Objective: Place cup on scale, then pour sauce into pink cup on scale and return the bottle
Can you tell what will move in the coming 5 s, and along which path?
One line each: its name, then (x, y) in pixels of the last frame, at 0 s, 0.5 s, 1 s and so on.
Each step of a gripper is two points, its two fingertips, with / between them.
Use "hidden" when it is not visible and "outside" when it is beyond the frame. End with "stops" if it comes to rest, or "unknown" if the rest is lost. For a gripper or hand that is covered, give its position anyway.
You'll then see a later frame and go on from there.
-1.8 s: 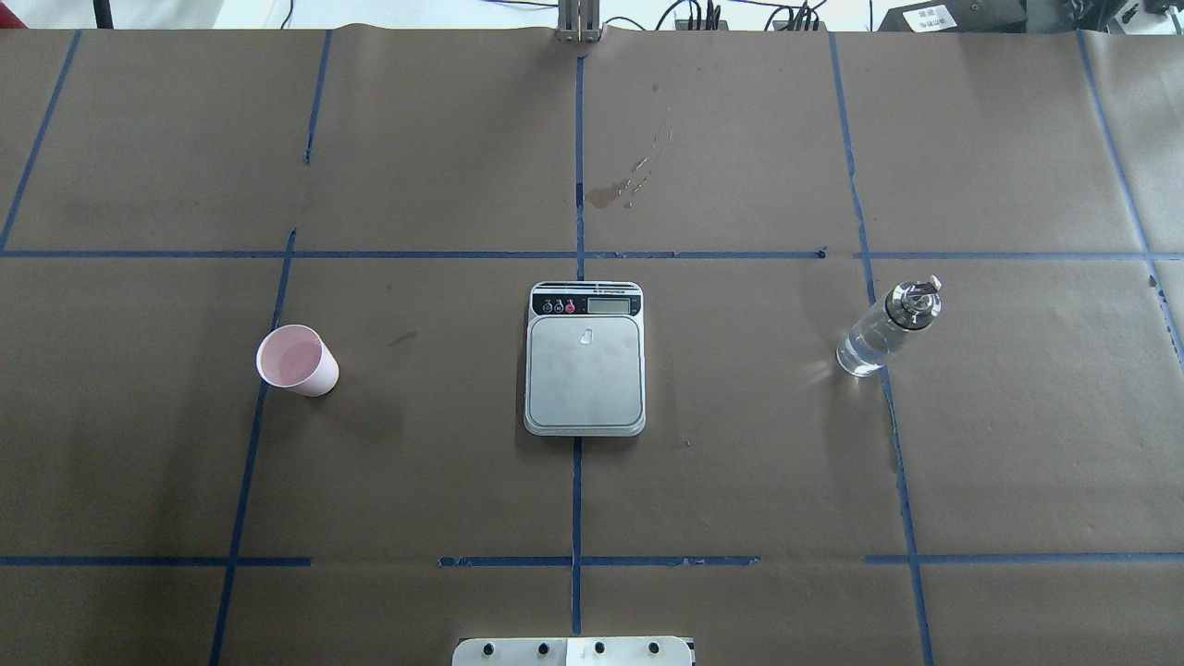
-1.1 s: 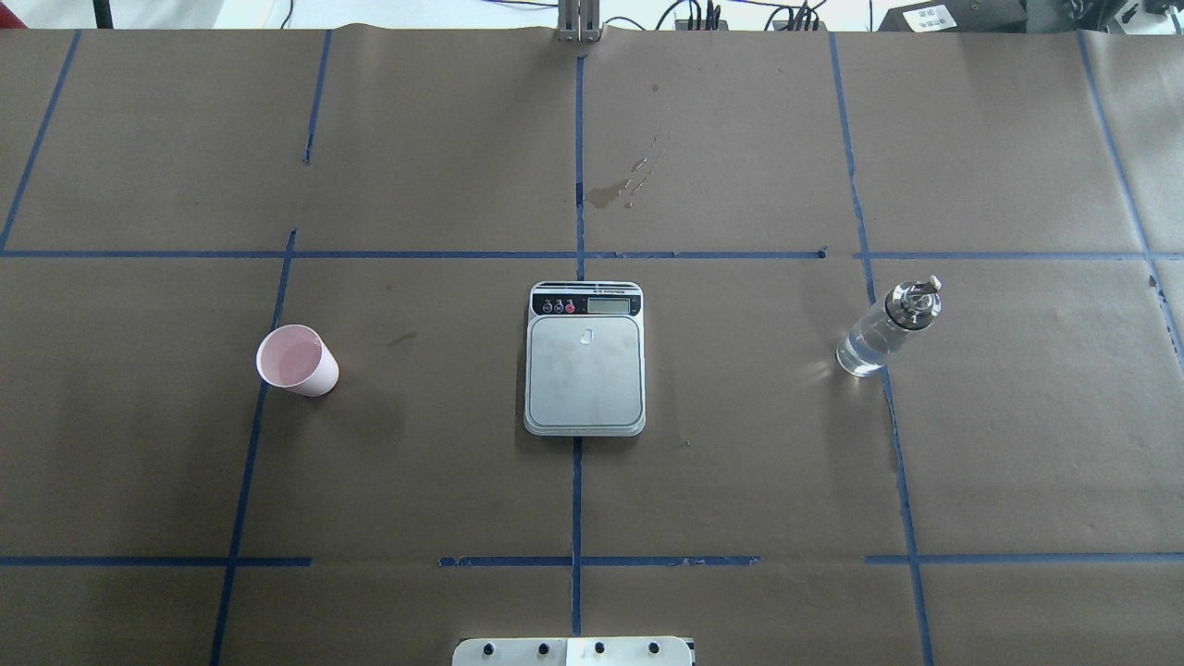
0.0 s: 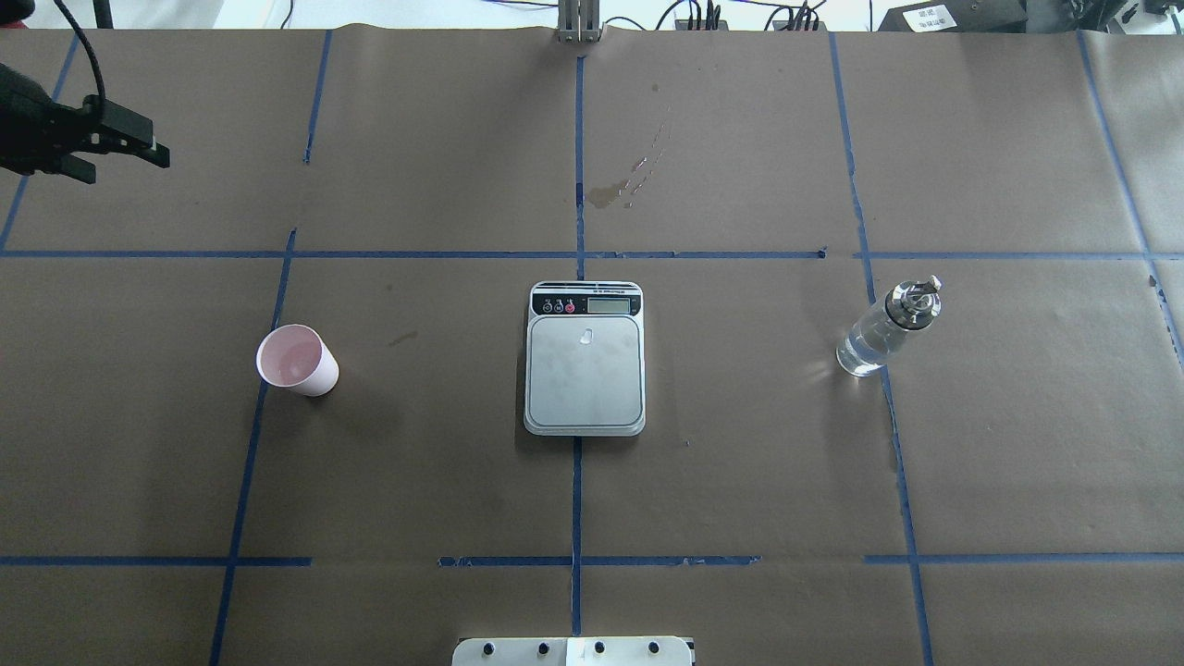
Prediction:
pink cup: (298, 361) (298, 361) (298, 361) (298, 361) (298, 361) (298, 361) (298, 361) (298, 361) (300, 357) (302, 346) (324, 311)
robot's left gripper: (97, 175)/(167, 162) (221, 291)/(287, 261) (221, 336)/(288, 308) (217, 375)/(286, 349) (213, 389)/(282, 363) (226, 383)/(294, 357) (231, 382)/(294, 358) (239, 381)/(294, 360) (258, 377)/(288, 365) (270, 362)/(272, 362) (286, 321)/(288, 320)

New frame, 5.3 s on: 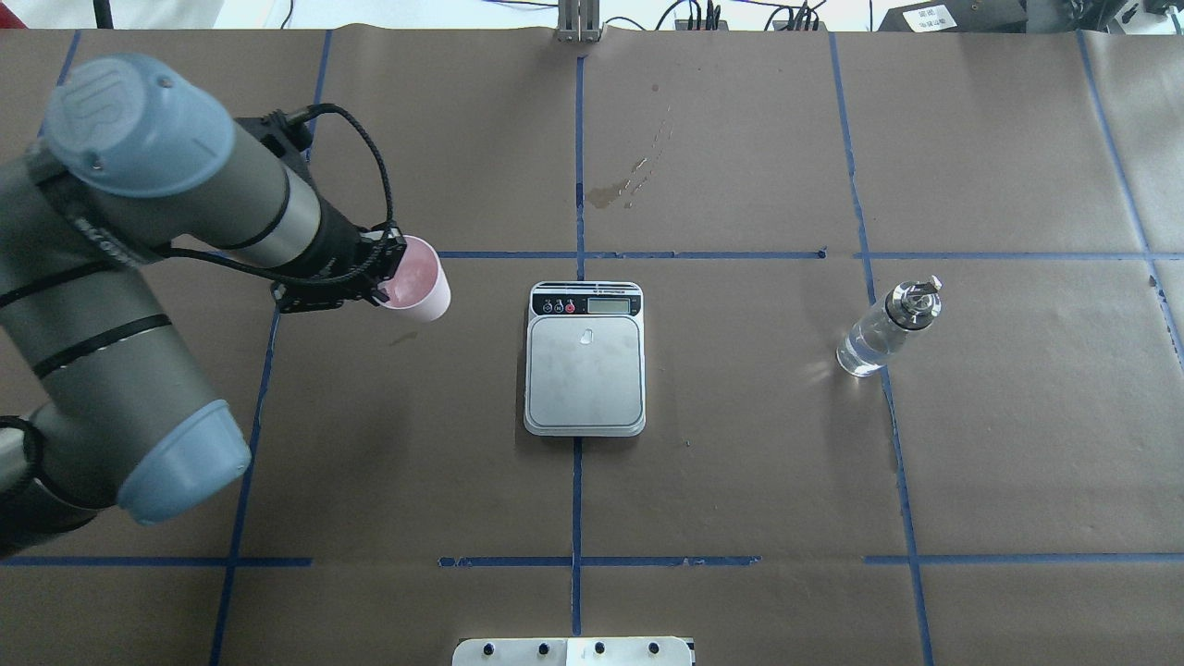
pink cup: (411, 279) (526, 308) (575, 318) (588, 344) (590, 356) stops
robot's left gripper: (375, 297)/(377, 296) (498, 326)/(500, 325) (545, 333)/(546, 331) (560, 358)/(562, 357) (562, 371)/(564, 370) (554, 375)/(564, 368) (526, 387)/(579, 351) (491, 353)/(563, 305) (416, 259)/(493, 208) (341, 219)/(422, 173) (276, 195)/(360, 160)
robot's right gripper: outside outside outside outside outside outside outside outside outside (1020, 311)/(1107, 321) (906, 367)/(989, 373)

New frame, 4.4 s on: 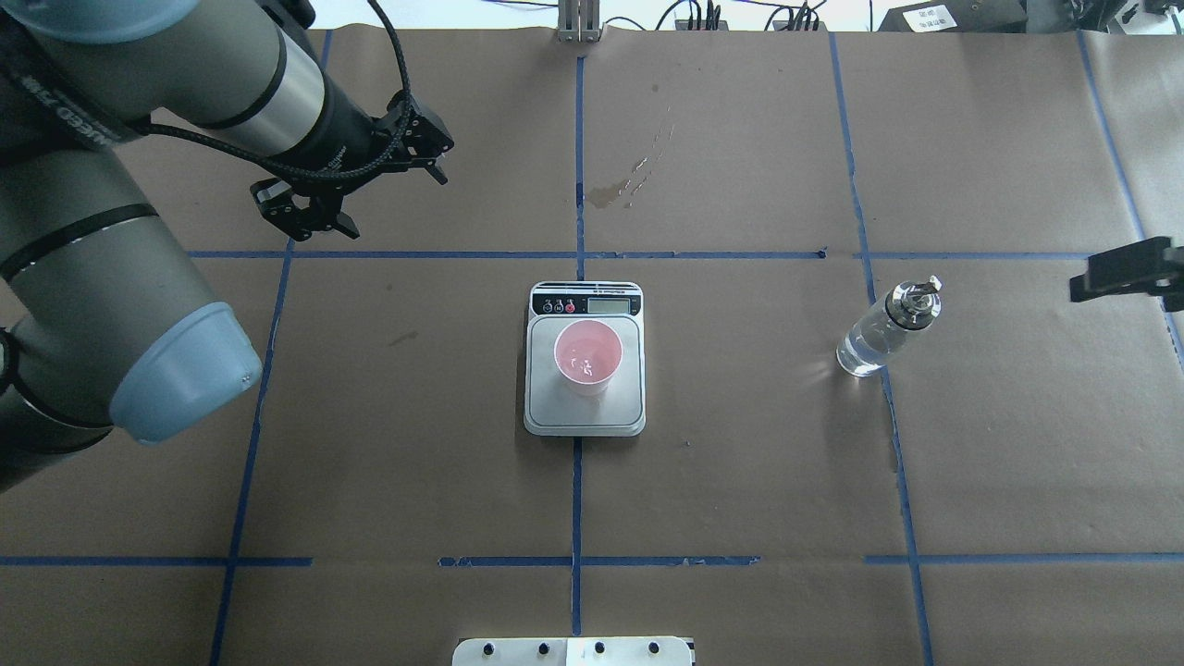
clear bottle with metal spout: (886, 329) (886, 329) (886, 329) (886, 329) (886, 329) (886, 329) (886, 329) (886, 329) (886, 329) (882, 324) (867, 303)
robot's left gripper: (359, 228)/(439, 179) (288, 197)/(371, 159) (219, 188)/(307, 170) (112, 172)/(203, 181) (32, 140)/(123, 165) (11, 128)/(104, 154) stops
robot's right gripper: (1073, 293)/(1159, 301) (920, 358)/(1003, 367) (884, 372)/(966, 372) (872, 371)/(949, 363) (875, 373)/(948, 364) (850, 373)/(921, 364) (846, 372)/(917, 363) (851, 360)/(922, 350) (844, 342)/(916, 334) (845, 329)/(908, 322) (833, 310)/(883, 303)

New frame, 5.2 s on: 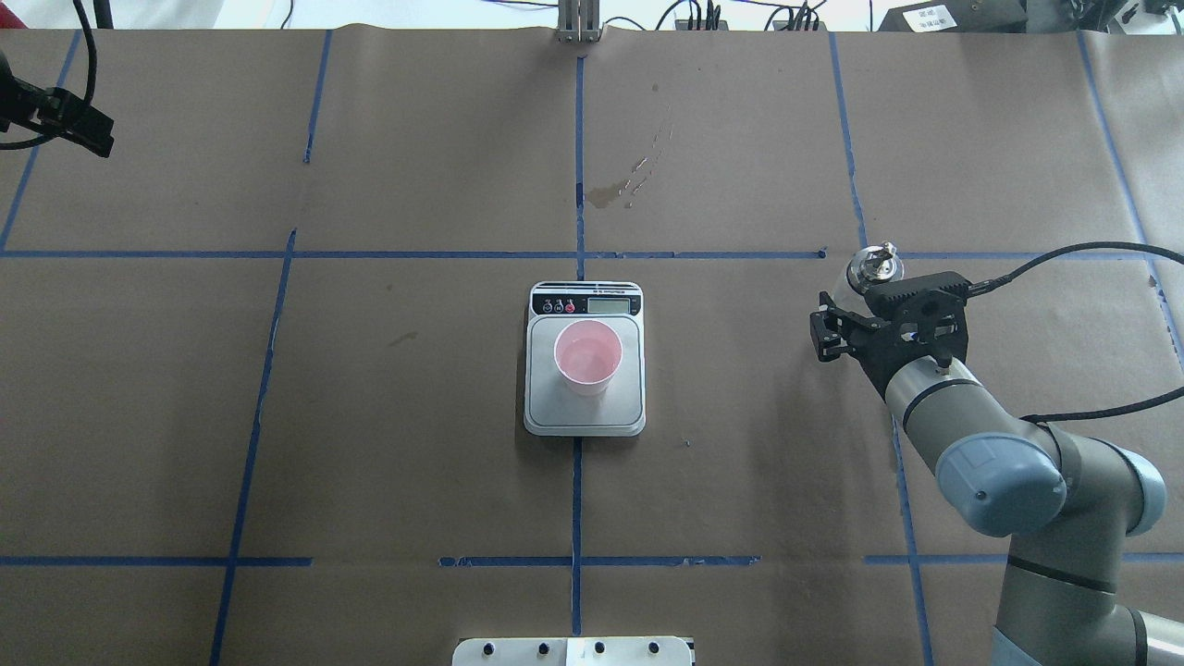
clear bottle with metal spout: (860, 294) (800, 262) (745, 234) (739, 251) (733, 267) (729, 281) (727, 279) (725, 278) (722, 262) stops
robot's left gripper: (8, 122)/(102, 146) outside/(68, 150) outside outside outside outside stops
robot's right gripper: (823, 298)/(873, 287) (757, 269)/(809, 248) (728, 245)/(778, 214) (717, 259)/(757, 219) (721, 281)/(746, 240) (725, 291)/(737, 249) (720, 298)/(726, 257) (724, 288)/(724, 249) (725, 270)/(715, 232) (729, 259)/(710, 224) (729, 258)/(710, 222)

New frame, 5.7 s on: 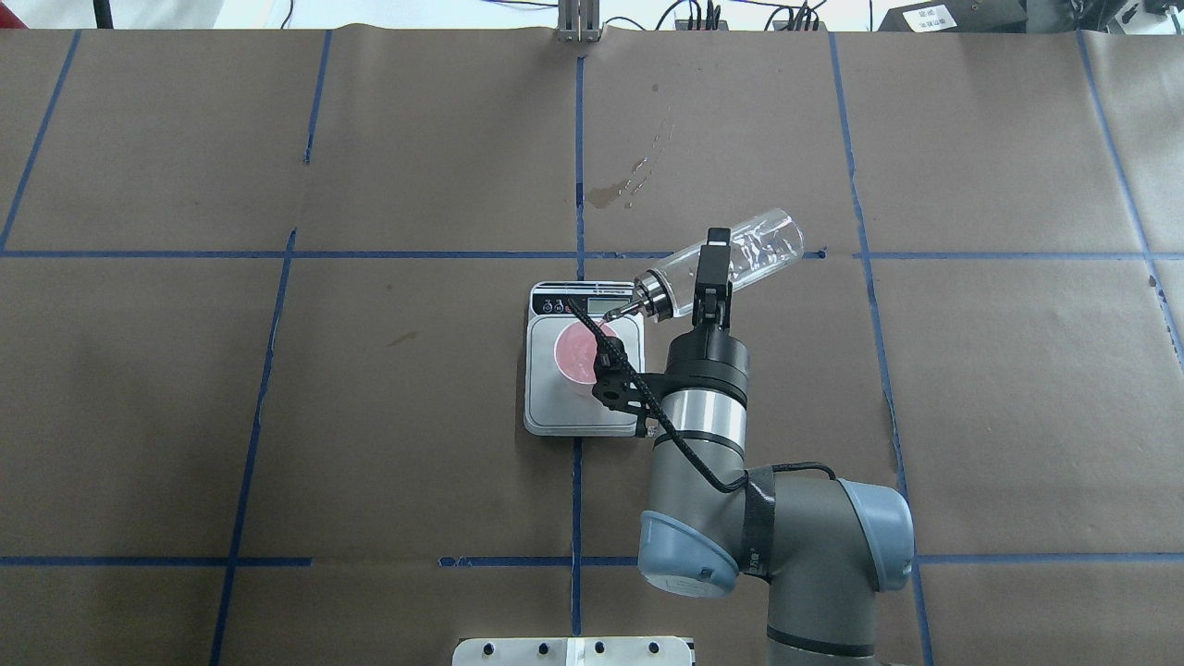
clear bottle with metal spout: (720, 266) (713, 280) (718, 286) (783, 300) (843, 301) (885, 298) (905, 301) (911, 302) (913, 307) stops
robot's right gripper: (718, 273)/(718, 235) (704, 287)/(723, 249) (708, 290)/(749, 254) (758, 307)/(812, 279) (794, 305)/(848, 288) (855, 298)/(906, 288) (865, 304)/(915, 302) (873, 302)/(922, 302) stops

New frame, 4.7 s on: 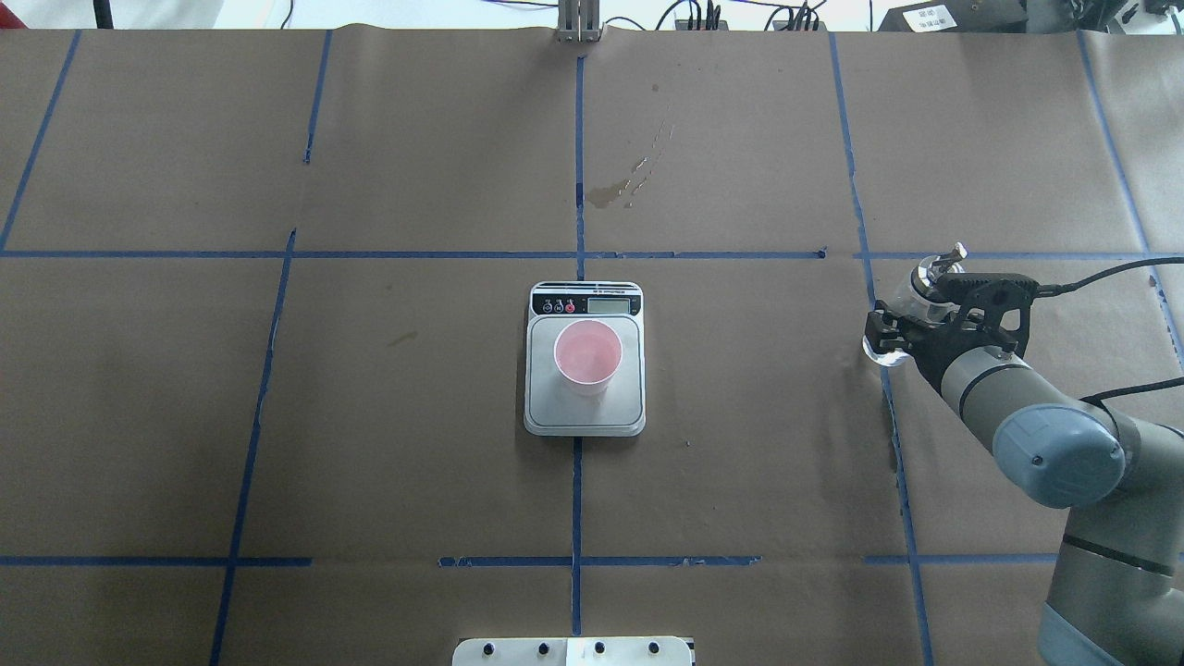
robot's right gripper: (878, 308)/(927, 308) (877, 308)/(930, 309) (869, 311)/(939, 312) (876, 341)/(951, 339) (888, 403)/(971, 400) (879, 436)/(973, 434) (902, 383)/(1000, 380) (1021, 266)/(1111, 258) (1170, 213)/outside outside outside

